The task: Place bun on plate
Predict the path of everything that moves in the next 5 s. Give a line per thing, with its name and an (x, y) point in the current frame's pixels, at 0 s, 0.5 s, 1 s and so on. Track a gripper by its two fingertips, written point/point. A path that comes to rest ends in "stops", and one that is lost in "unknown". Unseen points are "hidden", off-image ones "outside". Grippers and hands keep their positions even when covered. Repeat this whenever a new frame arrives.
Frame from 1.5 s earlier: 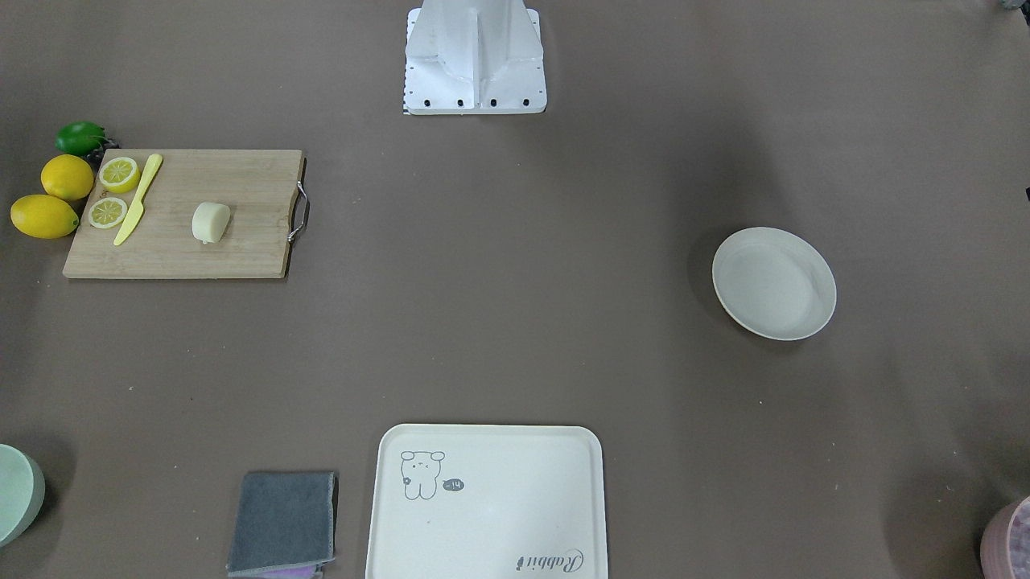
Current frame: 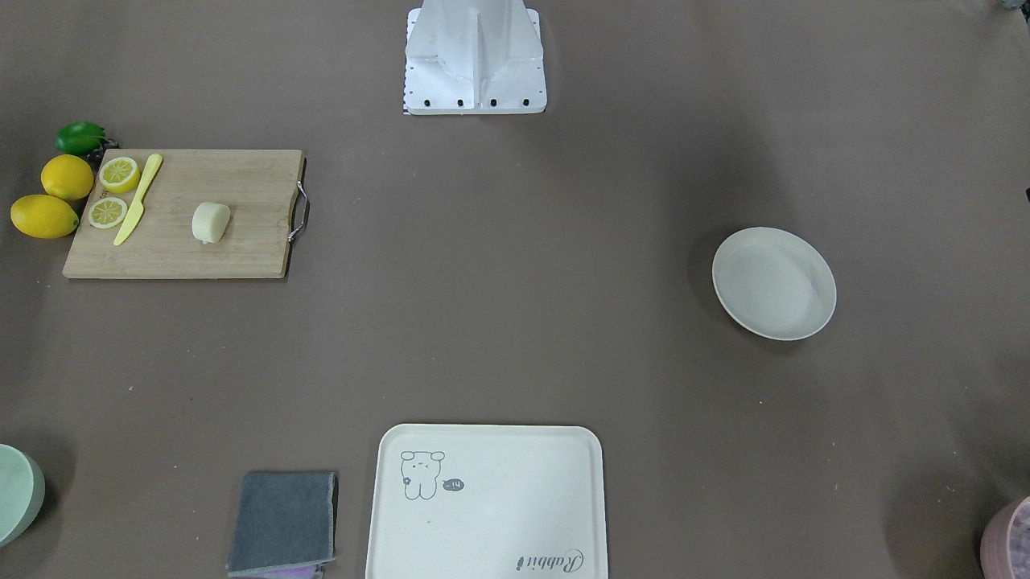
round white plate: (774, 283) (774, 283) (774, 283) (774, 283) (774, 283) (774, 283) (773, 285) (766, 293) (733, 282) (695, 267) (587, 264)
robot's left gripper: outside outside/(1027, 204) outside/(990, 220) (955, 249)/(899, 242) (887, 265)/(835, 263) (875, 280)/(828, 279) (852, 287)/(811, 287) (826, 288)/(815, 288) (812, 282)/(811, 282) (768, 258)/(766, 258) (623, 247)/(621, 247)
robot's right gripper: outside outside outside outside outside outside outside outside outside outside (65, 242)/outside

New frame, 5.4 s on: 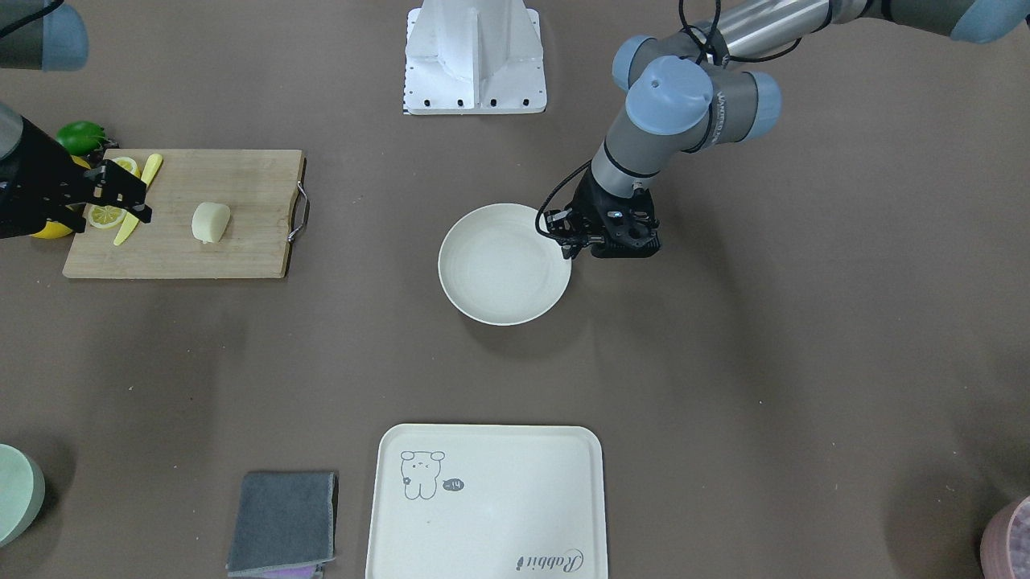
round white plate: (504, 264) (477, 262) (471, 258) stops
small white bun: (211, 222) (211, 222) (211, 222) (211, 222) (211, 222) (211, 222) (212, 223) (295, 229) (383, 235) (422, 243) (443, 253)
robot's left gripper: (571, 252)/(569, 252) (540, 250)/(539, 250) (535, 246)/(533, 246) (535, 243)/(533, 243) (534, 242)/(532, 242) (534, 240)/(532, 240) (539, 239)/(524, 239) (563, 230)/(514, 229) (687, 242)/(634, 238) (781, 249)/(725, 244) (790, 250)/(732, 245)
robot's right gripper: (143, 219)/(81, 227) (209, 211)/(152, 213) (236, 202)/(183, 203) (237, 207)/(186, 208) (233, 212)/(184, 211) (237, 220)/(191, 217) (236, 224)/(201, 222) (262, 229)/(239, 229) (387, 232)/(362, 234) (468, 250)/(443, 253) (477, 260)/(452, 264)

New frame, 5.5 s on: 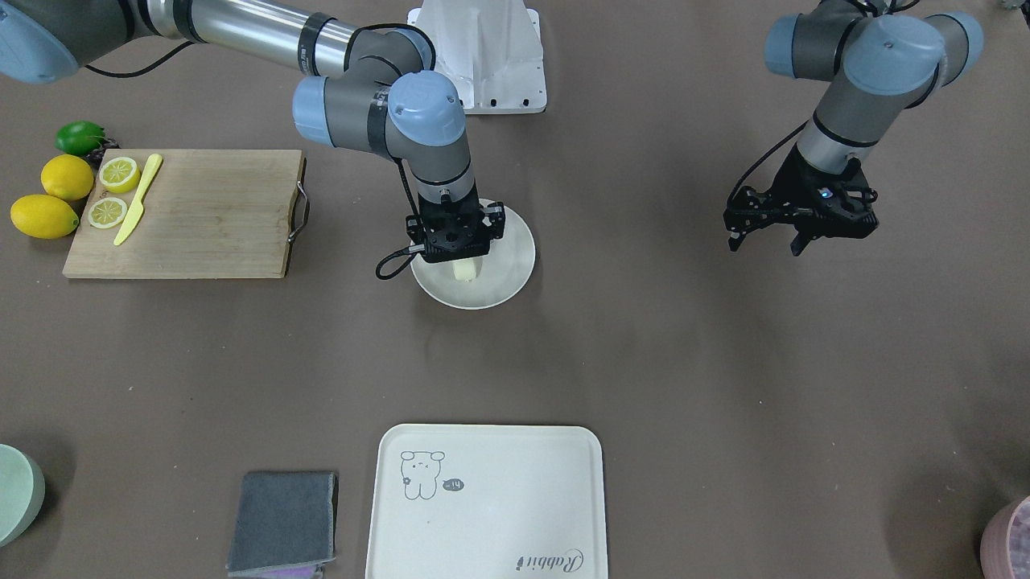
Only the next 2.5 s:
robot's left gripper: (791, 251)/(733, 246) (843, 250)/(783, 246) (985, 215)/(925, 205) outside/(994, 179) outside/(1001, 189) outside/(1002, 191)
robot's right gripper: (484, 257)/(447, 263) (419, 287)/(359, 295) (94, 323)/(20, 337) outside outside outside

